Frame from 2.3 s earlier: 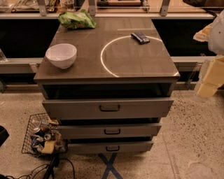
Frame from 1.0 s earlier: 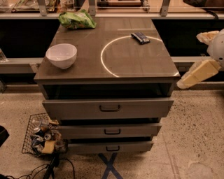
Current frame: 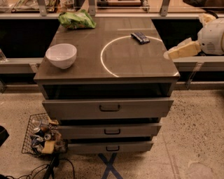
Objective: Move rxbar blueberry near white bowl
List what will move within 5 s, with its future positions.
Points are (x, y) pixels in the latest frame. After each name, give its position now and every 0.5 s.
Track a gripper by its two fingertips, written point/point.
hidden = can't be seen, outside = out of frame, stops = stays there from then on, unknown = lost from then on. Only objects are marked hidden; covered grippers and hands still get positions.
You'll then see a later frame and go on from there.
robot gripper: (165, 56)/(170, 50) (153, 51)/(159, 46) (136, 45)/(143, 39) (129, 43)/(137, 38) (127, 41)/(135, 36) (130, 43)/(140, 37) (130, 44)/(141, 38) (132, 42)/(142, 36) (132, 42)/(142, 36) (131, 43)/(141, 36) (129, 43)/(141, 37)

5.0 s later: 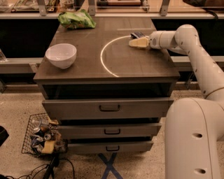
dark blue rxbar: (140, 38) (140, 38) (140, 37) (140, 37) (138, 31) (135, 20) (130, 11) (123, 12) (115, 18) (107, 29) (99, 41)
robot gripper: (129, 43)/(141, 37) (132, 41)/(141, 36) (135, 39)/(142, 35) (137, 38)/(142, 35) (135, 33)/(141, 29) (132, 22)/(138, 17) (127, 14)/(135, 7) (120, 16)/(128, 7) (112, 23)/(119, 13) (105, 33)/(110, 23) (99, 44)/(101, 34)

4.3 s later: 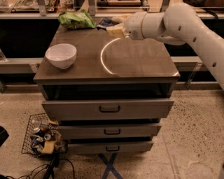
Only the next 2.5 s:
dark blue rxbar: (109, 25) (102, 37) (94, 49) (92, 53) (92, 55) (91, 56)
robot gripper: (107, 30)/(113, 19) (101, 40)/(104, 30) (95, 51)/(95, 42) (93, 55)/(92, 46) (93, 57)/(91, 48) (92, 58)/(91, 49)

